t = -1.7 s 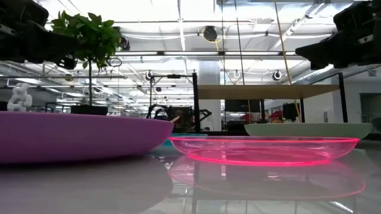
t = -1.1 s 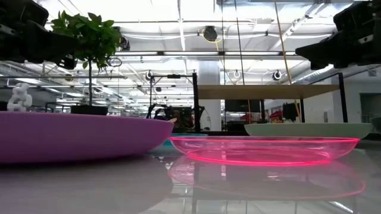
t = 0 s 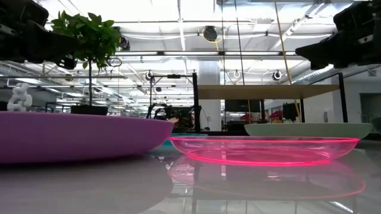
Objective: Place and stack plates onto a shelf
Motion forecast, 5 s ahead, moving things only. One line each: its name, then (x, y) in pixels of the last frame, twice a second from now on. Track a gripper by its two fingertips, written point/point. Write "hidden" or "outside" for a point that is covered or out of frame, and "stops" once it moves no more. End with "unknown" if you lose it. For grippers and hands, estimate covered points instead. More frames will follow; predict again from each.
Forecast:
robot's left gripper: (79, 43)/(78, 43) (79, 43)/(78, 43) (79, 43)/(78, 43) (78, 43)/(77, 43) (79, 43)/(78, 43) (79, 42)/(78, 42) (80, 38)/(79, 38) (87, 47)/(86, 46) (96, 12)/(95, 11) (113, 5)/(112, 4) (119, 34)/(119, 33)
robot's right gripper: (296, 66)/(296, 66) (296, 66)/(296, 66) (296, 65)/(296, 65) (289, 25)/(289, 25) outside outside outside (278, 21)/(278, 21) (277, 43)/(277, 43) (296, 76)/(296, 76) (320, 97)/(313, 100)

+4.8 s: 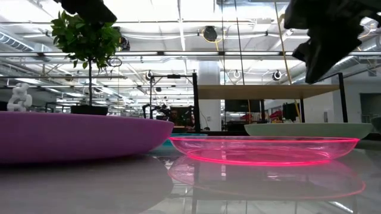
light green plate: (308, 131) (308, 131) (308, 131) (307, 130) (294, 119) (279, 76) (279, 63) (279, 51) (279, 40) (280, 45) (282, 49)
robot's left gripper: (116, 23)/(115, 22) (121, 43)/(120, 42) (126, 38)/(125, 37) stops
robot's right gripper: (309, 89)/(306, 91) (336, 104)/(325, 107) (348, 133)/(334, 132) (341, 142)/(339, 142) (322, 119)/(322, 119) (305, 58)/(304, 58) (308, 30)/(308, 30) (294, 18)/(294, 18) (292, 38)/(292, 38) (284, 49)/(284, 49) (280, 48)/(280, 48)

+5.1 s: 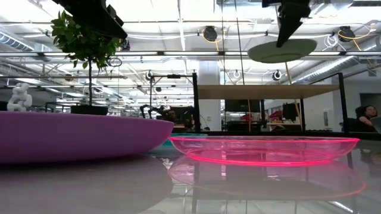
light green plate: (282, 51) (286, 65) (288, 73) (289, 76) (289, 78) (289, 79) (289, 78) (287, 78) stops
robot's left gripper: (126, 38)/(125, 38) (126, 38)/(125, 38) (126, 38)/(125, 38) (126, 38)/(125, 38) (126, 38)/(125, 38) (126, 38)/(125, 38) (126, 38)/(125, 38) (126, 38)/(125, 38) (81, 74)/(81, 73) (45, 113)/(35, 111) (37, 133)/(22, 135)
robot's right gripper: (279, 52)/(279, 52) (281, 68)/(281, 68) (280, 80)/(280, 80) (283, 84)/(283, 84) (284, 85)/(284, 85) (280, 84)/(280, 84) (280, 84)/(281, 82) (259, 62)/(262, 62) (259, 40)/(260, 43) (265, 43)/(263, 46) (266, 44)/(263, 47)

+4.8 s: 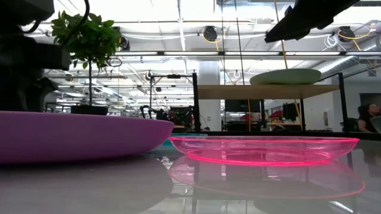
transparent teal plate: hidden hidden hidden hidden hidden hidden hidden hidden (195, 30) (226, 39) (227, 64)
robot's left gripper: (37, 128)/(22, 129) (31, 142)/(16, 148) (28, 142)/(23, 144) (29, 142)/(28, 142) (38, 129)/(37, 129) (53, 101)/(52, 101) (100, 44)/(100, 44) (151, 21)/(151, 21) (188, 24)/(188, 24) (218, 42)/(218, 42) (221, 68)/(221, 68)
robot's right gripper: (265, 43)/(263, 47) (266, 44)/(264, 47) (266, 45)/(264, 48) (266, 45)/(264, 48) (266, 45)/(264, 48) (266, 45)/(264, 48) (269, 59)/(267, 62) (270, 61)/(268, 65) (272, 55)/(269, 60) stops

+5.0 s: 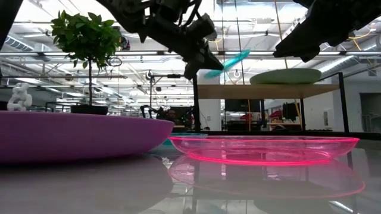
transparent teal plate: (227, 64) (221, 73) (221, 78) (221, 83) stops
robot's left gripper: (221, 68)/(221, 68) (216, 75)/(216, 75) (214, 75)/(215, 77) (217, 68)/(218, 70) (206, 42)/(207, 43) (155, 53)/(154, 51) (123, 67)/(117, 63) (114, 40)/(107, 32) (111, 24)/(102, 14) (115, 16)/(107, 5) (116, 17)/(107, 7)
robot's right gripper: (275, 56)/(271, 62) (275, 56)/(272, 62) (275, 56)/(271, 62) (275, 56)/(271, 62) (277, 61)/(274, 66) (277, 60)/(274, 66) (367, 34)/(354, 49) outside outside outside outside

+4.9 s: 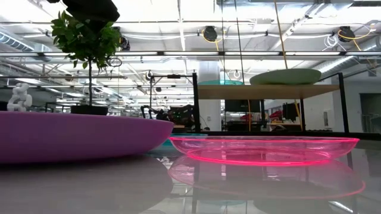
dark grey plate: (379, 125) (376, 127) (371, 120) (359, 94) (330, 69) (303, 51) (290, 45) (283, 46) (281, 56) (283, 66) (284, 72)
robot's left gripper: (116, 17)/(107, 7) (120, 19)/(112, 10) (138, 35)/(133, 30) (132, 47)/(127, 43) (121, 60)/(115, 57) stops
robot's right gripper: outside outside outside outside (372, 68)/(372, 68) (329, 52)/(329, 52) (313, 30)/(313, 30) (297, 37)/(297, 37) (293, 55)/(293, 55) (297, 70)/(297, 70) (295, 71)/(294, 71)

